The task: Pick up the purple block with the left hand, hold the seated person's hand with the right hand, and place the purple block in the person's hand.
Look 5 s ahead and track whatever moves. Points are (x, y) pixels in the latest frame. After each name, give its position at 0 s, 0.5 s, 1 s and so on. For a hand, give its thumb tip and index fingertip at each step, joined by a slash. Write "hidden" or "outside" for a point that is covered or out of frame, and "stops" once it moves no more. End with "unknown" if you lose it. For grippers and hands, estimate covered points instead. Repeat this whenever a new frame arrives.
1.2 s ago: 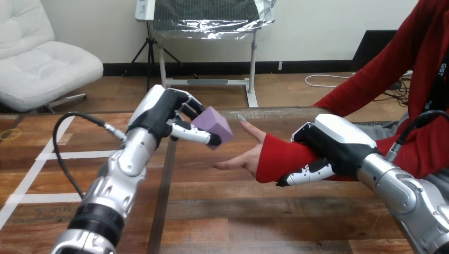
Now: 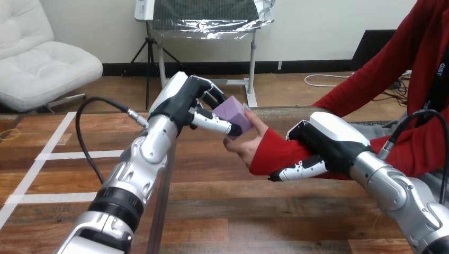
purple block: (232, 117) (237, 115) (239, 113) (239, 114) (239, 115) (239, 119) (234, 116) (229, 113) (229, 123) (228, 137) (230, 148)
left robot hand: (239, 131)/(227, 101) (244, 129)/(231, 98) (246, 128)/(232, 96) (246, 129)/(232, 97) (246, 130)/(233, 99) (246, 133)/(234, 102) (256, 122)/(242, 97) (265, 106)/(250, 88) (250, 86)/(245, 83) (239, 89)/(239, 87) (231, 91)/(233, 90)
right robot hand: (270, 178)/(288, 139) (267, 174)/(286, 136) (265, 172)/(285, 134) (265, 171)/(284, 134) (265, 172)/(284, 134) (265, 172)/(284, 135) (260, 169)/(280, 130) (256, 166)/(276, 125) (258, 169)/(278, 129) (263, 172)/(273, 137) (267, 171)/(271, 139)
human hand: (244, 109)/(225, 139) (247, 106)/(228, 137) (249, 104)/(230, 136) (248, 104)/(229, 136) (247, 105)/(229, 138) (245, 106)/(229, 140) (239, 104)/(224, 139) (234, 102)/(220, 136) (233, 107)/(220, 142) (231, 122)/(222, 157) (233, 135)/(227, 169)

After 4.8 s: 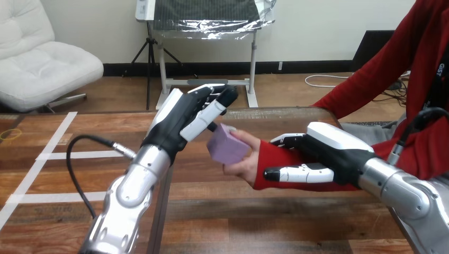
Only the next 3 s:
purple block: (227, 145) (234, 154) (245, 159) (247, 158) stops
left robot hand: (233, 91)/(235, 88) (229, 93)/(231, 93) (229, 105)/(232, 103) (220, 121)/(224, 119) (192, 118)/(207, 116) (178, 107)/(202, 100) (166, 94)/(192, 73)
right robot hand: (265, 174)/(271, 142) (270, 168)/(272, 134) (276, 156)/(283, 113) (283, 135)/(294, 85) (307, 126)/(293, 72) (328, 135)/(288, 78) (323, 152)/(272, 98)
human hand: (230, 131)/(224, 166) (236, 142)/(231, 174) (251, 148)/(240, 178) (253, 147)/(241, 176) stops

